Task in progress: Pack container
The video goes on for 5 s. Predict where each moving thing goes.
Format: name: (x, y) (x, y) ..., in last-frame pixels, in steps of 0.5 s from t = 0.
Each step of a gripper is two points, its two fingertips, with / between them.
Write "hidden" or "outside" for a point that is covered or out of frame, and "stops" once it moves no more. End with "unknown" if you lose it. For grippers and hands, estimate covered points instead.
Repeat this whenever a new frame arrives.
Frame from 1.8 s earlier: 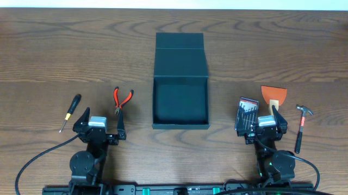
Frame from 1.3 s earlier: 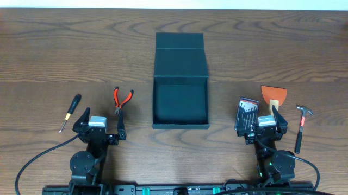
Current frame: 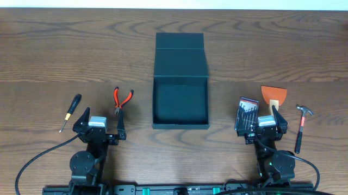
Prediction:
robot's left gripper: (91, 109)/(120, 111) (91, 109)/(120, 111) (91, 109)/(120, 111) (86, 104)/(116, 104) (90, 104)/(119, 103) (89, 107)/(119, 107) stops
robot's right gripper: (241, 111)/(272, 106) (241, 111)/(272, 106) (241, 110)/(271, 107) (242, 110)/(269, 110) (247, 110)/(279, 115) (244, 102)/(274, 108) (239, 104)/(265, 110) (238, 107)/(262, 114) (232, 104)/(256, 111) (234, 104)/(253, 110) (235, 105)/(252, 110)

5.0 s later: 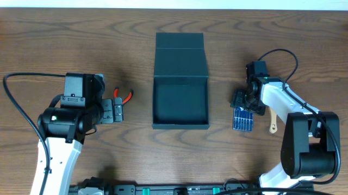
blue precision screwdriver set case: (244, 113) (245, 117) (226, 111) (206, 104) (187, 100) (183, 105) (182, 109) (181, 112) stops
robot's right gripper: (235, 105)/(252, 110) (236, 110)/(254, 114) (242, 79)/(263, 81) (204, 87)/(221, 72) (175, 104)/(182, 86) (173, 115)/(178, 98) (174, 118)/(182, 96) (196, 64)/(223, 52) (284, 70)/(317, 80) (271, 110)/(303, 119) (262, 114)/(290, 119)

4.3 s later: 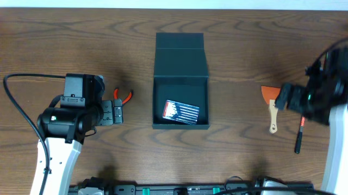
orange scraper with wooden handle: (273, 107) (273, 107) (273, 107) (273, 107) (273, 107) (274, 107) (274, 107) (275, 107) (271, 106) (255, 90) (232, 84)
robot's right gripper: (276, 101)/(308, 112) (264, 116)/(292, 122) (259, 119)/(283, 123) (263, 116)/(288, 121) (266, 113)/(289, 116) (265, 115)/(285, 118) (271, 115)/(279, 116) (272, 115)/(277, 116) (269, 118)/(273, 119) (259, 97)/(263, 97) (220, 65)/(224, 64)

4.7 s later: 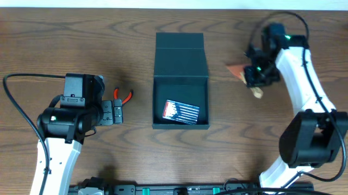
orange scraper with wooden handle: (246, 79) (222, 88) (199, 96) (180, 104) (179, 107) stops
robot's right gripper: (247, 84)/(251, 83) (201, 77)/(204, 74) (191, 107)/(192, 103) (188, 104)/(189, 101) (187, 116)/(193, 103) (181, 92)/(198, 72) (295, 64)/(324, 82) (308, 85)/(322, 110) (311, 100)/(322, 125) (303, 103)/(314, 126) (304, 98)/(314, 121)

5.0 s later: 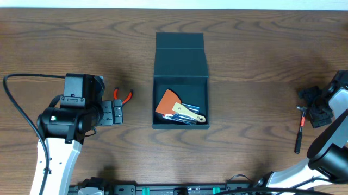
small hammer with red and black handle: (302, 128) (302, 128) (302, 128) (297, 128) (292, 128) (291, 129) (288, 130) (277, 105) (223, 85) (193, 82) (192, 88)
robot's left gripper: (89, 110)/(119, 109) (89, 109)/(119, 108) (89, 109)/(119, 108) (89, 109)/(119, 108) (89, 109)/(119, 108) (89, 109)/(119, 108) (89, 109)/(119, 108) (82, 111)/(113, 107) (61, 125)/(91, 112) stops
robot's right gripper: (304, 98)/(314, 121) (301, 100)/(311, 120) (298, 105)/(308, 124) (298, 109)/(304, 122) (299, 111)/(303, 120) (299, 111)/(303, 120) (292, 111)/(298, 119) (259, 79)/(269, 81) (191, 71)/(201, 65) (165, 74)/(173, 68) (170, 78)/(179, 74)

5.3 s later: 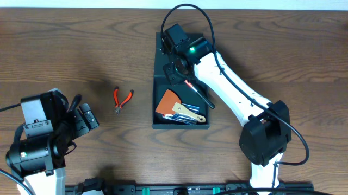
small hammer with red and black handle: (193, 89) (186, 93) (184, 97) (183, 99) (179, 101) stops
robot's left gripper: (60, 126)/(90, 113) (60, 126)/(90, 113) (60, 126)/(90, 113) (60, 126)/(90, 113) (60, 126)/(90, 113) (65, 120)/(96, 112) (79, 108)/(108, 111) (97, 91)/(122, 96) (91, 93)/(115, 96) (94, 93)/(118, 97) (99, 97)/(122, 99)
robot's right gripper: (171, 78)/(180, 74) (163, 84)/(172, 80) (163, 89)/(172, 85) (164, 91)/(173, 87) (159, 97)/(181, 86) (164, 59)/(190, 48) (248, 17)/(278, 26) (284, 24)/(310, 38) (276, 37)/(302, 50) (275, 42)/(300, 54) (275, 43)/(301, 54)

